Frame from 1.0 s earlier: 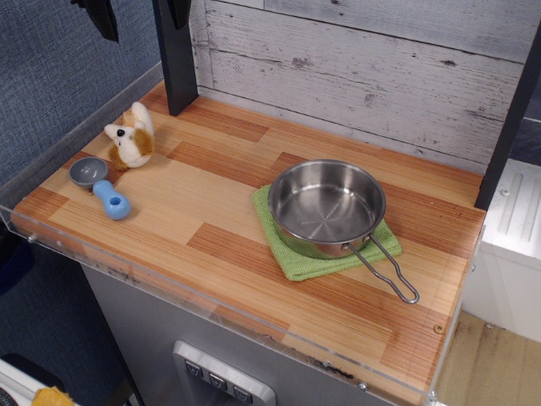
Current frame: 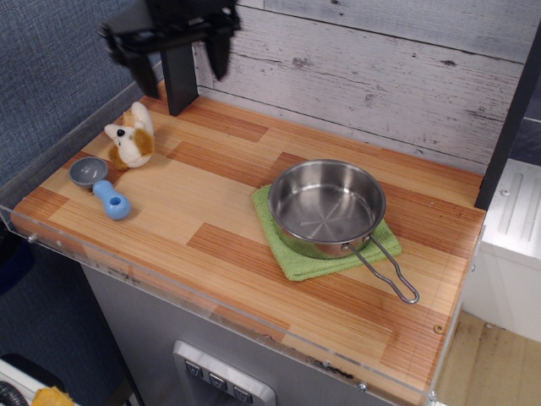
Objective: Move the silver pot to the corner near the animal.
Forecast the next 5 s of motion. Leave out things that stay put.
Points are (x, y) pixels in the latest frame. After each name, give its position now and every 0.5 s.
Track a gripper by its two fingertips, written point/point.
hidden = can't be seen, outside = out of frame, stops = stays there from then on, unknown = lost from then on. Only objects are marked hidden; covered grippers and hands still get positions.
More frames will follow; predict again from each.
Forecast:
silver pot: (329, 211) (329, 211) (329, 211) (329, 211) (329, 211) (323, 210) (316, 207) (307, 199) (292, 130) (236, 79) (212, 89)
green folded cloth: (322, 223) (322, 223) (322, 223) (322, 223) (322, 223) (318, 223) (314, 222) (310, 220) stops
black robot gripper: (155, 96)/(221, 79) (201, 146)/(269, 122) (197, 195)/(269, 178) (219, 216)/(286, 197) (241, 237)/(303, 217) (251, 227)/(287, 217) (255, 217)/(274, 212) (250, 205)/(265, 200) (231, 137)/(245, 134) (182, 88)/(196, 84) (162, 97)/(175, 93)

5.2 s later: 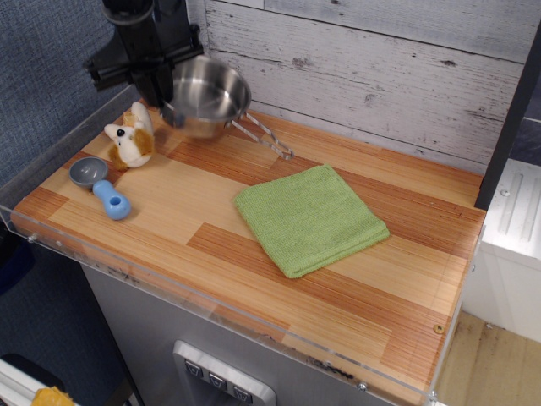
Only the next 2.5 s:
silver pot: (205, 99) (211, 124) (212, 135) (211, 140) stops
black robot gripper: (156, 107)/(169, 102) (163, 135)/(176, 130) (160, 152)/(184, 143) (154, 165)/(196, 148) (144, 120)/(203, 106) (140, 56)/(205, 43)

